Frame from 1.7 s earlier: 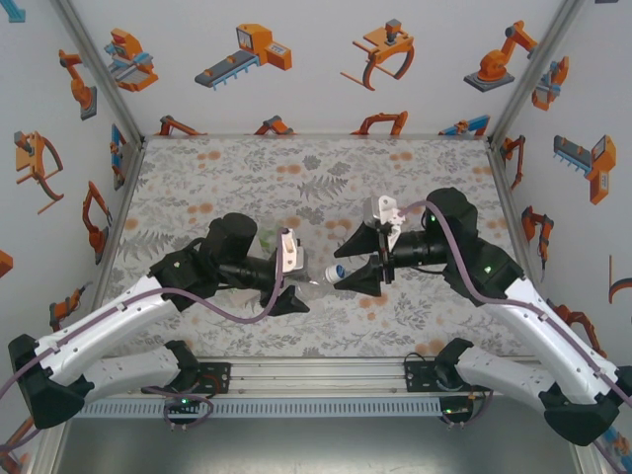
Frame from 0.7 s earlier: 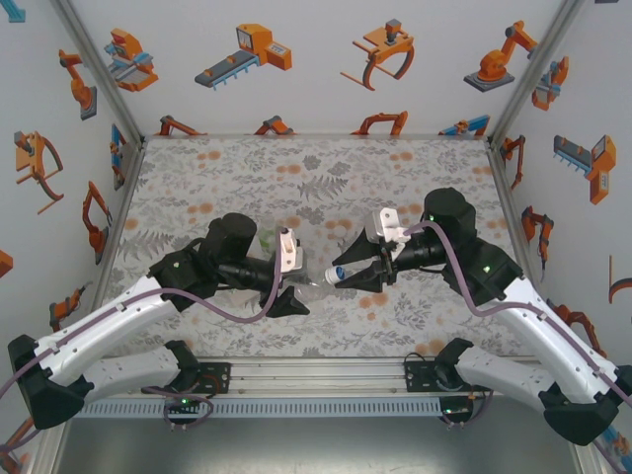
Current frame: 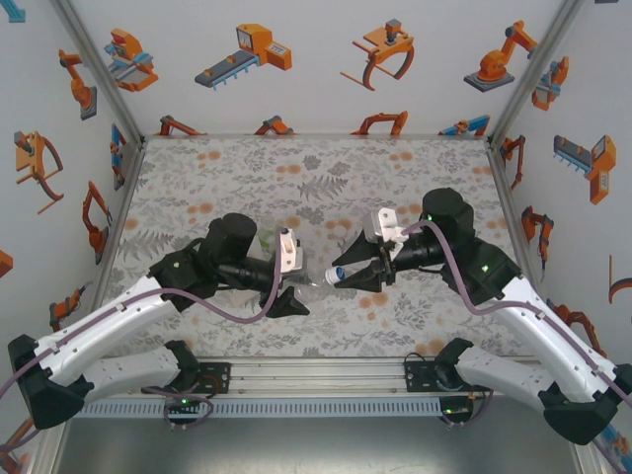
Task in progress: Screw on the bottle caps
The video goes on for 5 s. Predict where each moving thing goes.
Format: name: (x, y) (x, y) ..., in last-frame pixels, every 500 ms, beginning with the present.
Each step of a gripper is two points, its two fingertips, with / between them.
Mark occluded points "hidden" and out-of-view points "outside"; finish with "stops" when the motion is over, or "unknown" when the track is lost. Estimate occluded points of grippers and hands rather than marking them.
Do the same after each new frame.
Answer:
clear plastic bottle: (309, 286) (308, 283) (309, 277) (313, 269) (314, 274) (313, 286) (312, 288) (311, 287) (308, 276) (307, 271) (311, 278)
white and blue cap: (335, 275) (334, 271) (337, 265) (342, 258) (343, 262) (341, 276) (341, 277) (340, 276) (336, 264) (335, 260) (339, 267)
robot's left gripper: (318, 280)/(316, 304) (318, 280)/(316, 305) (317, 267)/(320, 290) (319, 264)/(323, 285) (323, 265)/(326, 288) (323, 279)/(320, 303) (322, 281)/(319, 305) (321, 280)/(318, 305) (319, 275)/(318, 299) (312, 257)/(317, 279) (316, 259)/(321, 282)
robot's right gripper: (334, 278)/(330, 258) (334, 277)/(331, 261) (335, 245)/(340, 239) (347, 239)/(353, 246) (357, 232)/(370, 232) (345, 280)/(345, 251) (340, 281)/(338, 260) (339, 278)/(337, 260) (335, 261)/(336, 248) (341, 236)/(346, 242) (345, 236)/(354, 239)

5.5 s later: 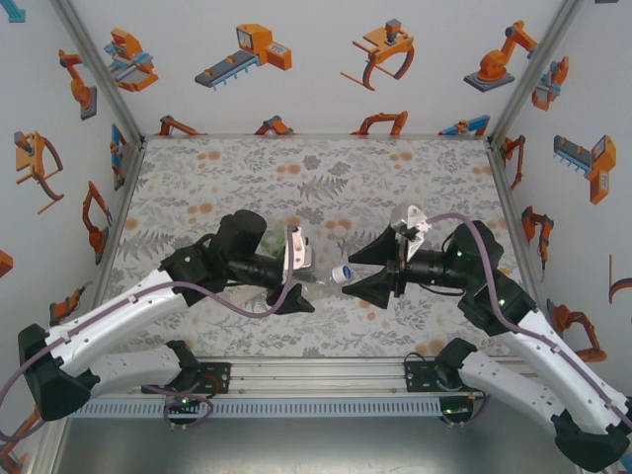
clear plastic bottle: (314, 285) (314, 288) (314, 288) (314, 288) (312, 282) (311, 266) (310, 260) (310, 260) (311, 261) (326, 261) (363, 236)
white and blue cap: (343, 274) (342, 277) (342, 277) (341, 277) (339, 270) (336, 251) (335, 244) (334, 244) (333, 245) hidden hidden
robot's left gripper: (323, 278)/(322, 302) (324, 282)/(321, 306) (324, 282)/(321, 306) (324, 282)/(321, 306) (322, 275)/(321, 299) (315, 252)/(320, 275) (313, 252)/(320, 274) (311, 251)/(318, 273) (310, 252)/(318, 274) (311, 243)/(322, 274) (299, 227)/(316, 253)
robot's right gripper: (345, 272)/(349, 248) (341, 273)/(341, 254) (341, 275)/(341, 255) (341, 276)/(340, 256) (340, 263)/(341, 250) (340, 224)/(346, 224) (345, 226)/(350, 233) (339, 225)/(345, 232) (339, 226)/(344, 232) (350, 228)/(359, 233) (382, 196)/(394, 198)

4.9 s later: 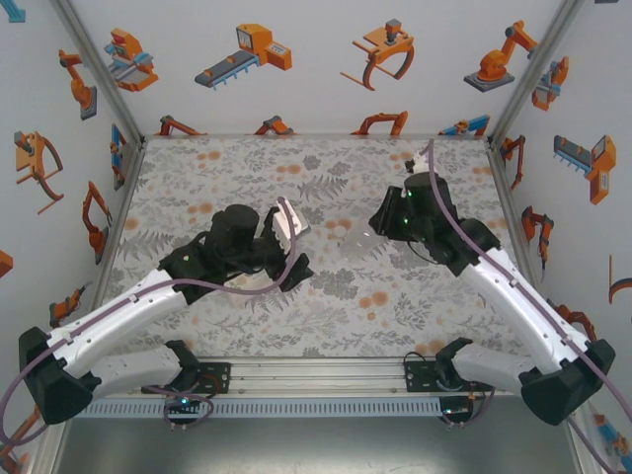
clear plastic bottle: (359, 240) (375, 223) (392, 205) (398, 199) stops
bottle with green label: hidden hidden (272, 238) (272, 238) (272, 238) (272, 238) (272, 238) (272, 238) (272, 238) (270, 235) (282, 223)
robot's left gripper: (304, 233)/(319, 261) (285, 220)/(308, 240) (276, 221)/(299, 241) (269, 219)/(294, 238) (258, 216)/(285, 235) (224, 213)/(255, 222) (207, 224)/(240, 233) (196, 233)/(231, 243) (195, 236)/(230, 245) (198, 234)/(233, 243) (218, 226)/(250, 238)
robot's right gripper: (376, 204)/(388, 206) (395, 176)/(407, 176) (398, 170)/(409, 170) (396, 168)/(409, 168) (395, 167)/(412, 166) (384, 171)/(401, 168) (320, 221)/(335, 207) (271, 239)/(289, 219) (251, 229)/(269, 211) (254, 228)/(266, 217) (268, 217)/(281, 204)

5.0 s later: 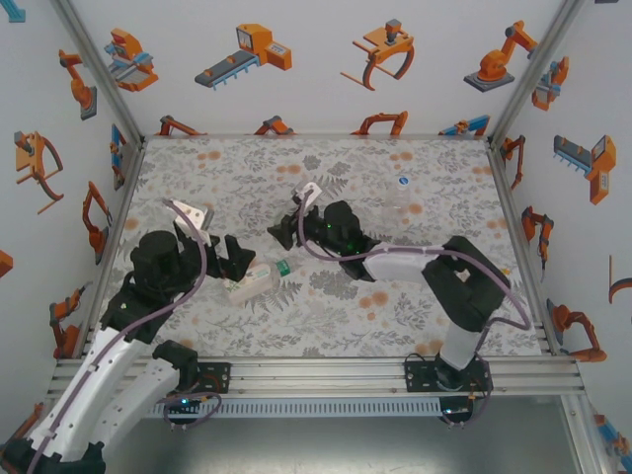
bottle with green label: (282, 223) (310, 223) (323, 227) (323, 227) (322, 225) (320, 229) (320, 228) (323, 226) (326, 225) (322, 223) (294, 218)
robot's left gripper: (218, 225)/(250, 237) (259, 213)/(278, 237) (289, 213)/(297, 251) (317, 213)/(320, 249) (320, 222)/(321, 247) (318, 224)/(318, 253) (327, 214)/(328, 249) (336, 216)/(335, 253) (341, 215)/(339, 255) (343, 225)/(341, 251) (330, 225)/(332, 249)
robot's right gripper: (269, 217)/(282, 204) (294, 214)/(305, 199) (306, 225)/(310, 204) (307, 228)/(307, 205) (309, 230)/(310, 199) (318, 222)/(320, 198) (316, 223)/(318, 199) (315, 223)/(318, 200) (319, 221)/(322, 198) (320, 218)/(323, 195) (325, 226)/(332, 195)

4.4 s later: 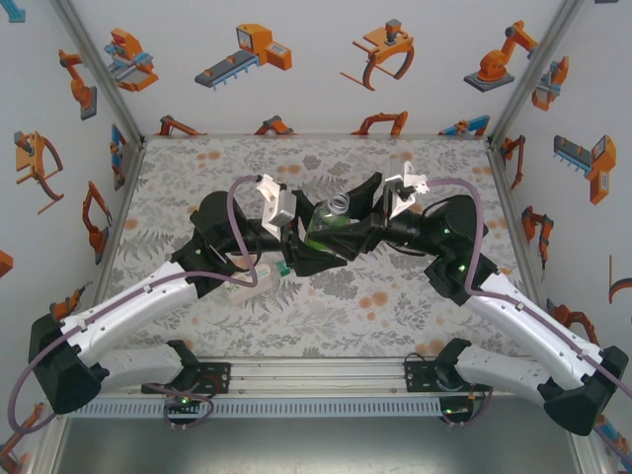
bottle with green label: (328, 224) (299, 219) (271, 214) (242, 208) (249, 231) (249, 230) (249, 230) (250, 230) stops
robot's left gripper: (343, 224)/(342, 251) (337, 228)/(337, 253) (292, 211)/(303, 230) (245, 206)/(260, 219) (249, 230)/(262, 244) stops
robot's right gripper: (320, 218)/(323, 195) (320, 226)/(326, 198) (334, 214)/(350, 191) (336, 232)/(350, 227) (321, 269)/(335, 265) (306, 286)/(323, 282) (304, 294)/(321, 289) stops

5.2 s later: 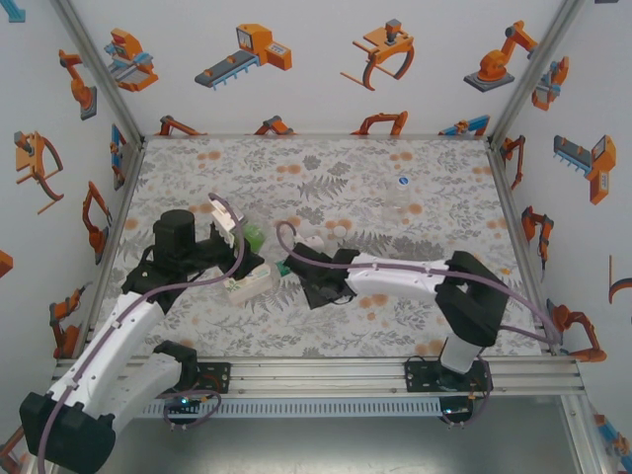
bottle with green label: (254, 234) (281, 251) (304, 272) (315, 287) (317, 290) (318, 291) (319, 296) (319, 297) (318, 297) (316, 291) (311, 274)
translucent cap: (307, 304) (332, 274) (348, 264) (350, 278) (349, 284) (349, 285) (350, 290) (350, 292) (349, 292) (345, 285) (341, 274)
robot's left gripper: (254, 233)/(266, 247) (279, 245)/(287, 263) (313, 269)/(312, 292) (320, 283)/(316, 306) (322, 286)/(318, 309) (325, 288)/(320, 312) (326, 293)/(320, 316) (326, 296)/(320, 319) (327, 298)/(320, 321) (324, 289)/(319, 312) (321, 265)/(322, 288)
robot's right gripper: (307, 288)/(319, 283) (333, 247)/(345, 244) (339, 258)/(345, 244) (343, 283)/(344, 265) (343, 292)/(342, 274) (343, 293)/(342, 274) (347, 300)/(345, 281) (346, 304)/(343, 286) (346, 307)/(342, 288) (338, 289)/(339, 272) (342, 241)/(350, 243)

